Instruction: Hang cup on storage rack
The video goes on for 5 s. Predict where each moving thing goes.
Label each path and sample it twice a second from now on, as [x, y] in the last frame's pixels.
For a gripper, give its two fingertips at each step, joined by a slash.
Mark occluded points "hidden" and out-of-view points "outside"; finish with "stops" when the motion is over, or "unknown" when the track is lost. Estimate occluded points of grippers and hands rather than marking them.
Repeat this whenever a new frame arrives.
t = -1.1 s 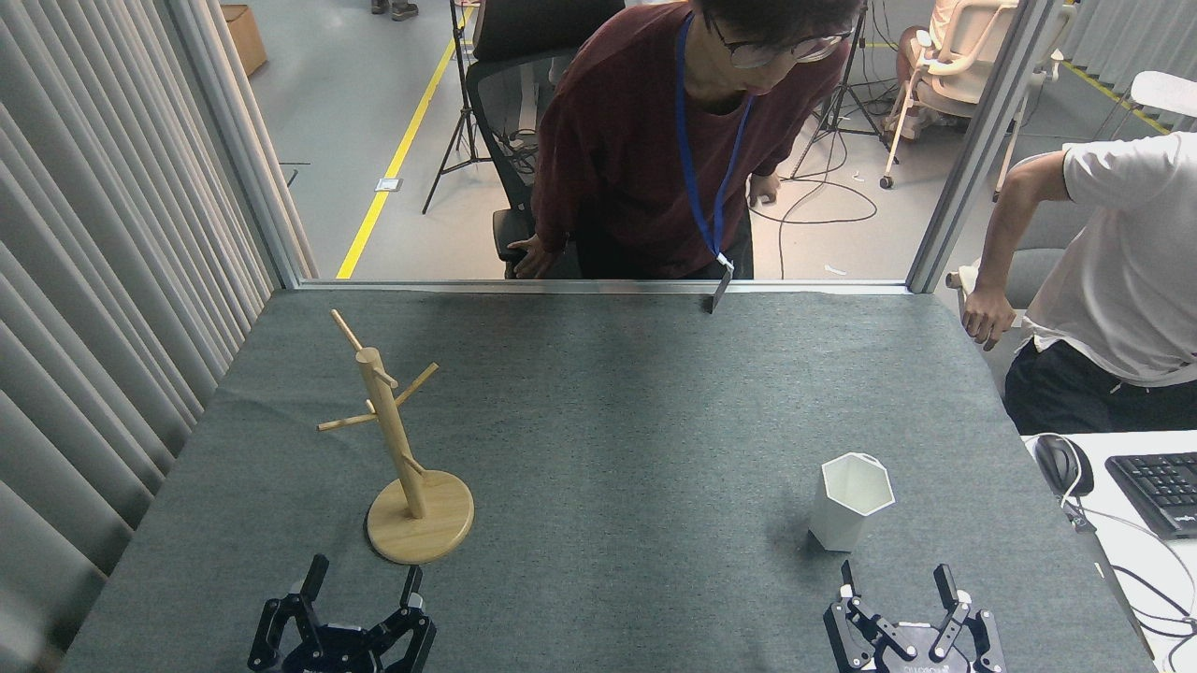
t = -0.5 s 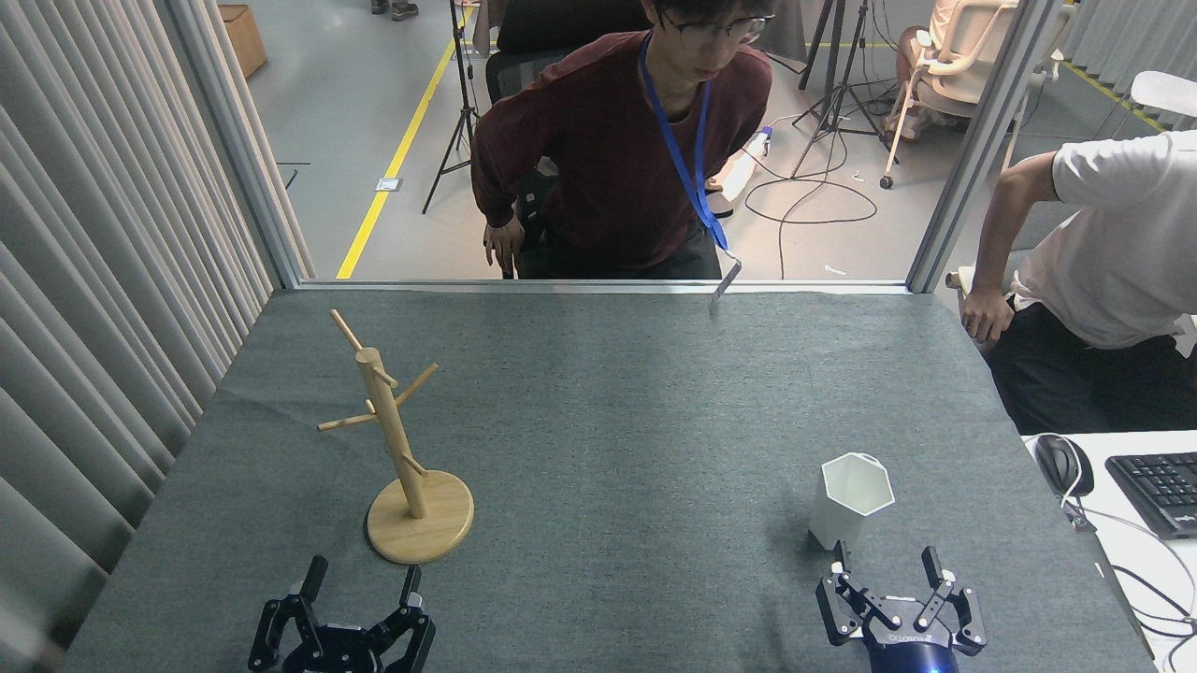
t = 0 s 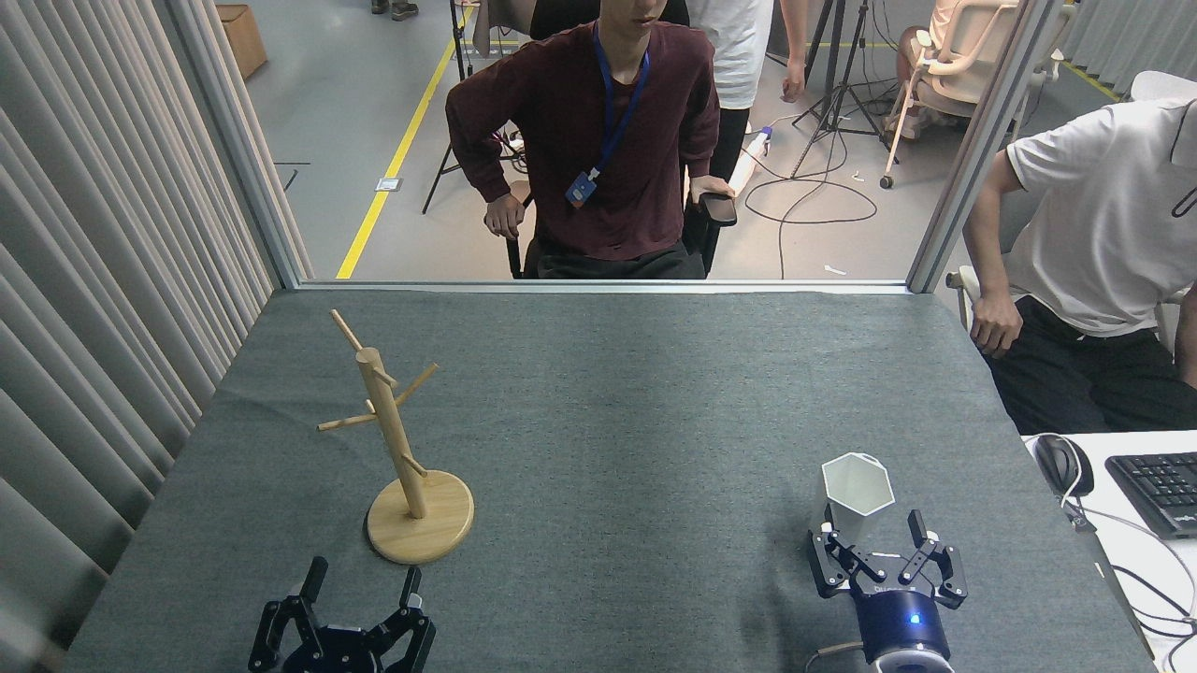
white hexagonal cup: [849, 501] [849, 499] [849, 499] [851, 499] [847, 490] [854, 461] [697, 474] [618, 523] [571, 553] [560, 562] [561, 555]
robot's left gripper: [327, 556]/[413, 562] [323, 556]/[408, 563] [325, 556]/[410, 563] [325, 556]/[411, 562] [338, 553]/[422, 560] [464, 547]/[543, 578] [548, 550]/[621, 598] [547, 547]/[620, 595] [544, 545]/[617, 592] [559, 542]/[607, 573] [558, 536]/[599, 561]
robot's right gripper: [907, 510]/[831, 507] [884, 503]/[810, 502] [885, 506]/[812, 504] [887, 495]/[814, 493] [870, 484]/[816, 483] [876, 454]/[816, 456] [713, 467]/[650, 485] [641, 516]/[575, 541] [592, 545]/[524, 579] [586, 560]/[517, 597] [601, 556]/[512, 603]

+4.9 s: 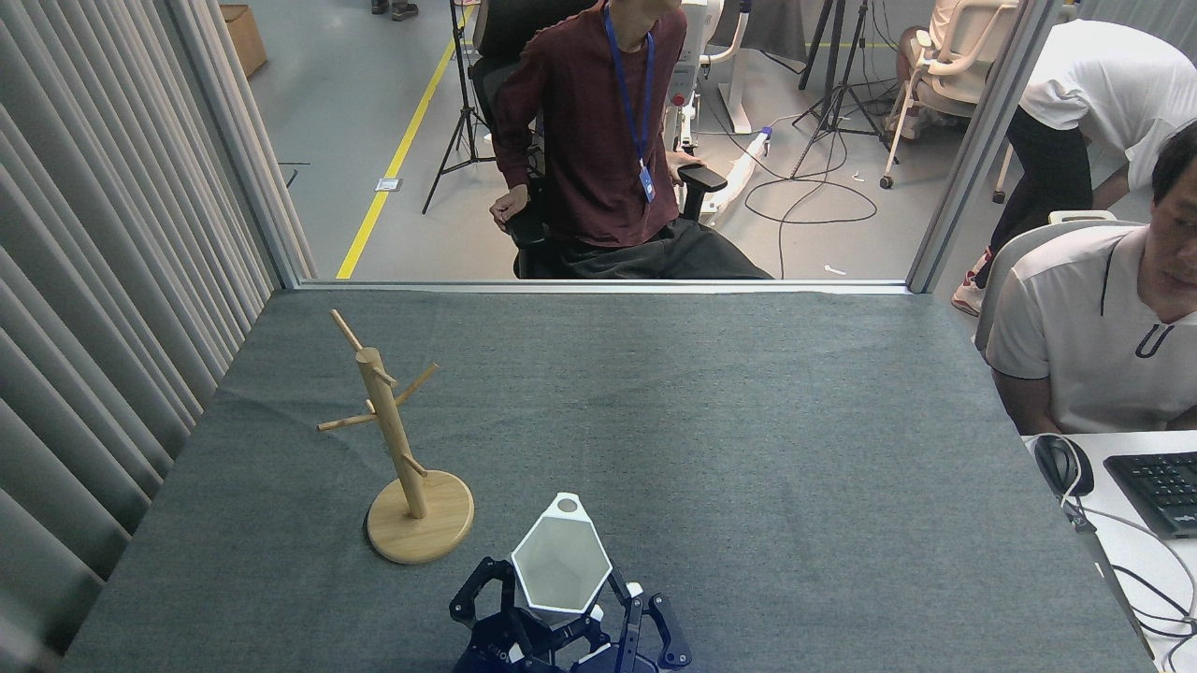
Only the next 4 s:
white hexagonal cup: [561, 555] [559, 553] [357, 506] [286, 483] [324, 470] [347, 463] [366, 462] stops
robot's left gripper: [558, 537]/[599, 561] [553, 536]/[595, 561] [338, 496]/[387, 500] [257, 468]/[308, 471] [294, 453]/[341, 459] [298, 453]/[379, 466] [335, 451]/[415, 469] [314, 500]/[395, 515] [298, 544]/[377, 541]
robot's right gripper: [598, 562]/[511, 609] [727, 504]/[633, 520] [881, 540]/[798, 521] [879, 529]/[795, 512] [879, 529]/[795, 513] [880, 530]/[797, 513] [883, 529]/[799, 512] [881, 528]/[798, 511] [868, 552]/[784, 545]

